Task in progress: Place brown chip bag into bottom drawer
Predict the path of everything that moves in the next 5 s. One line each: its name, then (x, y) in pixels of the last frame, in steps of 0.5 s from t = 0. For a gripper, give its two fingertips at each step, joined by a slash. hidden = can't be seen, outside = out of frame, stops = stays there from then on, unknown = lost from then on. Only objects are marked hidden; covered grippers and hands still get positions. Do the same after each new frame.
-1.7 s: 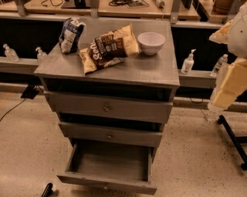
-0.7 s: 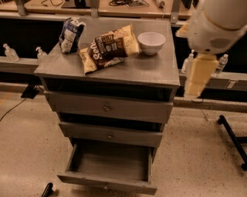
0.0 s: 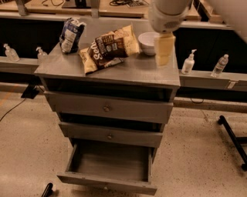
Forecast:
brown chip bag: (109, 49) (109, 49) (109, 49) (109, 49) (110, 50) (110, 51) (111, 53) (114, 57) (123, 59) (133, 61) (140, 70)
robot gripper: (161, 64)/(145, 17) (144, 55)/(133, 13) (127, 52)/(120, 15) (120, 61)/(114, 25) (117, 64)/(113, 34) (116, 65)/(113, 42) (117, 62)/(115, 48) (120, 60)/(118, 51) (131, 60)/(129, 51) (141, 63)/(140, 54) (149, 73)/(147, 65)

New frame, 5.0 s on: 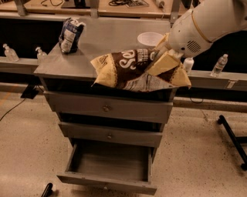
brown chip bag: (140, 70) (133, 84) (125, 98) (109, 119) (103, 128) (107, 133) (113, 146) (114, 152) (119, 155) (126, 159) (124, 163)
robot gripper: (149, 73)/(147, 65) (141, 88)/(140, 81) (134, 102)/(134, 96) (119, 125)/(120, 118) (112, 136)/(114, 127) (115, 141)/(117, 132) (120, 152)/(122, 144) (121, 158)/(122, 150) (125, 160)/(126, 152) (131, 165)/(132, 158) (129, 169)/(130, 161)

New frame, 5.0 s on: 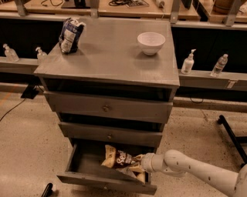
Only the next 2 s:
brown chip bag: (124, 163) (121, 163) (120, 165) (121, 167) (121, 170)
robot gripper: (129, 169)/(130, 161) (126, 169)/(127, 162) (124, 169)/(126, 160) (122, 170)/(127, 157) (121, 172)/(128, 154)

